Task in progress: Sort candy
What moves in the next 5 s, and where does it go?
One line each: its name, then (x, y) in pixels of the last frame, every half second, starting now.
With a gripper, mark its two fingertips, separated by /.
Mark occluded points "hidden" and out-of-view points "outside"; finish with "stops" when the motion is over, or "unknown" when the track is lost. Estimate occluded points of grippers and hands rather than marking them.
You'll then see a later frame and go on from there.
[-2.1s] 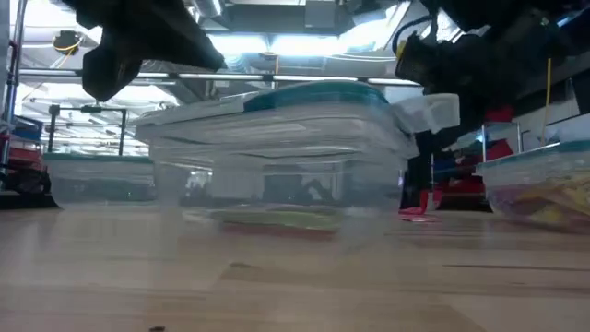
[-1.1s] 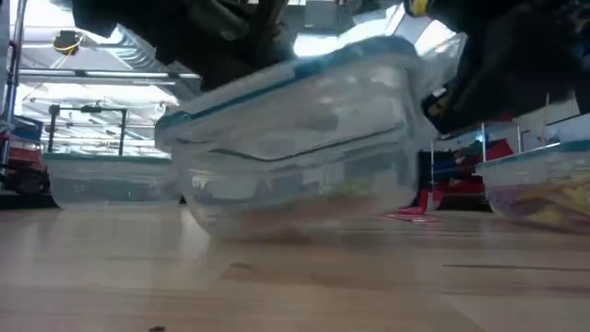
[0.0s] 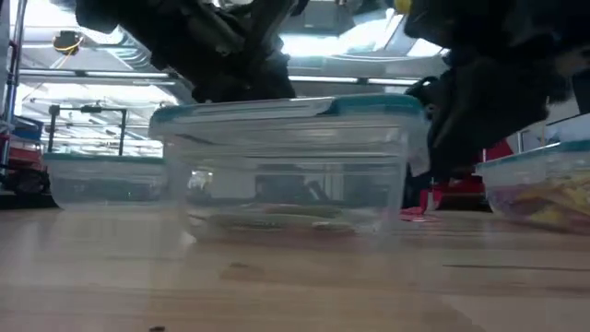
clear teal-lidded container with a few candies: (290, 168) (314, 171) (338, 173) (338, 173) (303, 176) (303, 176) (299, 173) (289, 173) (285, 173) (294, 170) (292, 166)
left gripper: (288, 110)/(296, 105) (311, 88)/(319, 83) (335, 66)/(341, 61) (329, 120)/(337, 116) (317, 107)/(324, 101) (276, 134)/(285, 131) (264, 131)/(274, 129) (273, 132)/(282, 129) (282, 130)/(292, 128) (303, 123)/(312, 119) (336, 86)/(344, 81)
right gripper: (436, 175)/(423, 166) (416, 132)/(407, 125) (395, 89)/(390, 84) (476, 162)/(468, 154) (409, 76)/(404, 69) (394, 123)/(387, 114) (371, 154)/(363, 144) (367, 158)/(360, 147) (370, 162)/(363, 150) (415, 150)/(406, 142) (426, 122)/(418, 114)

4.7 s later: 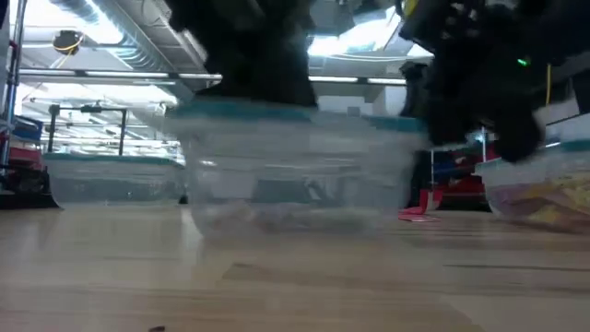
clear teal-lidded container with a few candies: (298, 169) (288, 164) (288, 164) (227, 166) (227, 166) (230, 168) (235, 173) (242, 174) (246, 175) (240, 176) (234, 176)
left gripper: (311, 120)/(320, 116) (352, 64)/(360, 57) (252, 104)/(261, 101) (257, 109)/(265, 106) (242, 114)/(253, 112) (268, 120)/(278, 117) (284, 128)/(292, 125) (257, 129)/(266, 126) (239, 128)/(248, 126) (254, 120)/(262, 117) (247, 110)/(254, 106)
right gripper: (433, 145)/(423, 138) (420, 107)/(414, 98) (446, 145)/(438, 135) (394, 121)/(387, 113) (348, 154)/(340, 145) (342, 167)/(335, 156) (348, 153)/(343, 145) (349, 158)/(344, 151) (351, 163)/(346, 155) (351, 161)/(345, 153) (335, 150)/(329, 142)

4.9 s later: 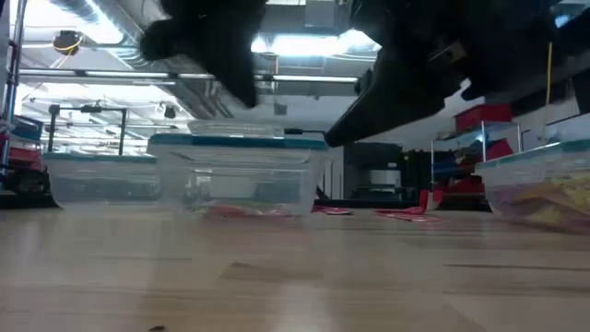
clear teal-lidded container with a few candies: (240, 176) (213, 174) (176, 171) (130, 168) (109, 168) (128, 168) (167, 165) (206, 162) (243, 161) (279, 161) (313, 162)
left gripper: (249, 107)/(255, 103) (240, 121)/(249, 118) (181, 112)/(190, 109) (87, 86)/(97, 83) (45, 84)/(57, 81) (82, 110)/(94, 107) (112, 106)/(124, 104) (142, 102)/(153, 100) (167, 101)/(178, 98) (191, 100)/(202, 97) (217, 97)/(227, 94)
right gripper: (331, 147)/(324, 138) (353, 164)/(347, 158) (332, 161)/(327, 156) (284, 145)/(279, 138) (270, 150)/(264, 143) (304, 181)/(297, 173) (330, 187)/(323, 178) (357, 193)/(350, 183) (373, 182)/(366, 173) (387, 167)/(380, 159) (395, 149)/(388, 141)

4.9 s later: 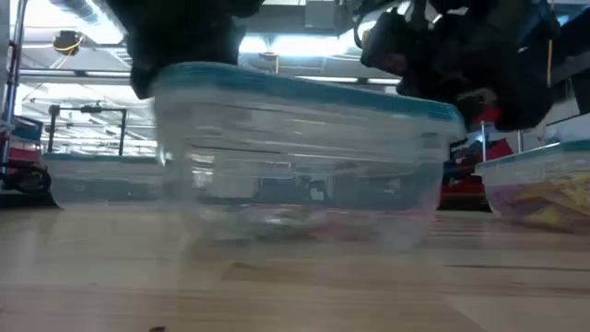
clear teal-lidded container with a few candies: (308, 161) (336, 166) (363, 170) (479, 166) hidden hidden hidden hidden hidden hidden hidden
empty clear teal-lidded container: (116, 182) (116, 182) (116, 182) (116, 182) (116, 182) (116, 182) (116, 182) (116, 182) (119, 181) (146, 172) (167, 165)
clear container full of yellow candy packets: (546, 185) (546, 185) (546, 185) (546, 185) (545, 185) (536, 187) (531, 187) stops
left gripper: (210, 99)/(221, 96) (242, 92)/(251, 88) (274, 86)/(281, 80) (245, 102)/(254, 97) (269, 85)/(277, 78) (272, 79)/(280, 72) (244, 90)/(252, 85) (169, 130)/(176, 128) (140, 153)/(148, 153) (175, 123)/(185, 122) (195, 100)/(206, 98)
right gripper: (398, 156)/(391, 148) (381, 123)/(374, 114) (364, 89)/(358, 81) outside outside outside outside outside outside outside outside

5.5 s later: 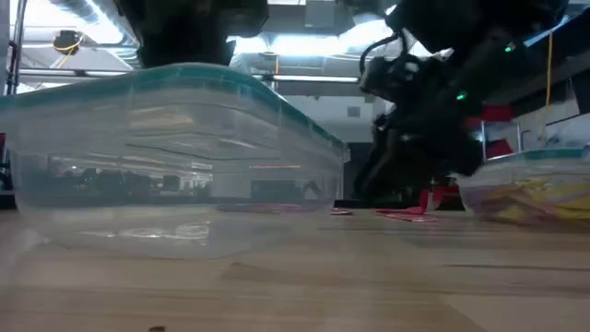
empty clear teal-lidded container: (175, 162) (207, 170) (223, 169) (229, 169) (234, 169) (237, 169) (235, 169) (233, 170) (244, 168) (263, 166) (263, 165)
left gripper: (191, 100)/(202, 98) (207, 118)/(218, 116) (246, 115)/(257, 113) (244, 116)/(255, 113) (241, 116)/(252, 113) (244, 110)/(255, 107) (255, 94)/(264, 89) (266, 77)/(274, 72) (246, 72)/(254, 66) (206, 73)/(214, 67) (210, 90)/(220, 86)
right gripper: (365, 199)/(355, 191) (440, 209)/(405, 206) (402, 220)/(379, 213) (390, 209)/(373, 202) (377, 198)/(368, 190) (371, 186)/(365, 178) (374, 175)/(368, 166) (378, 163)/(371, 153) (373, 147)/(367, 138) (363, 128)/(357, 122) (394, 129)/(385, 123)

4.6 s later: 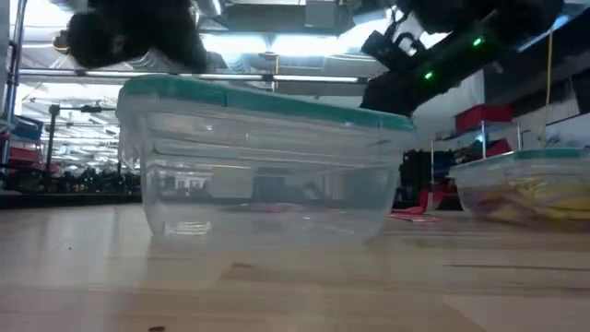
empty clear teal-lidded container: (267, 165) (261, 165) (226, 164) (200, 164) (179, 167) (175, 169) (182, 169) (205, 169) (181, 172) (181, 172) (176, 174)
left gripper: (198, 73)/(206, 67) (213, 95)/(223, 91) (205, 102)/(216, 99) (199, 102)/(210, 100) (216, 110)/(228, 108) (239, 115)/(250, 113) (245, 117)/(256, 115) (260, 123)/(270, 121) (265, 122)/(275, 119) (265, 101)/(273, 97) (240, 101)/(248, 97)
right gripper: (361, 125)/(355, 119) (402, 130)/(393, 124) (390, 134)/(384, 127) (363, 153)/(358, 146) (356, 181)/(350, 174) (328, 193)/(323, 185) (336, 179)/(330, 172) (376, 139)/(367, 137) (342, 139)/(336, 130) (383, 112)/(374, 111) (369, 117)/(361, 116)

